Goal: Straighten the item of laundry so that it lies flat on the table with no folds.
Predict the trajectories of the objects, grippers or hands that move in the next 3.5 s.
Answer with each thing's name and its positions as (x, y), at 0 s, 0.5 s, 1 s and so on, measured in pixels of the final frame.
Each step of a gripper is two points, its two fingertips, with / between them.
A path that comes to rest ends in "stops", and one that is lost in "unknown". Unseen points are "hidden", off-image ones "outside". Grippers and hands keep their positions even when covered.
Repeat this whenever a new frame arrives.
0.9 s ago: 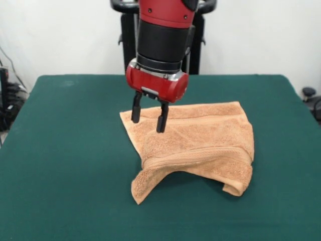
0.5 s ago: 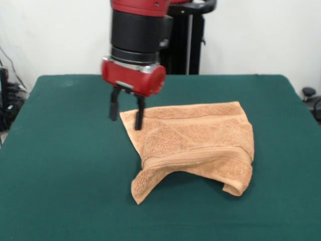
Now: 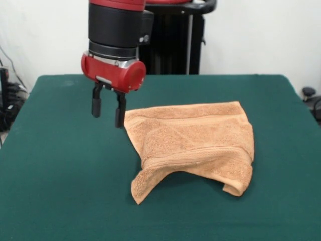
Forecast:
gripper: (116, 126)/(99, 119) (134, 128)/(116, 121) (155, 129)/(136, 123) (162, 135)/(143, 128) (169, 147)/(151, 140) (171, 158)/(155, 152) (167, 163)/(150, 157) (166, 162)/(149, 157)

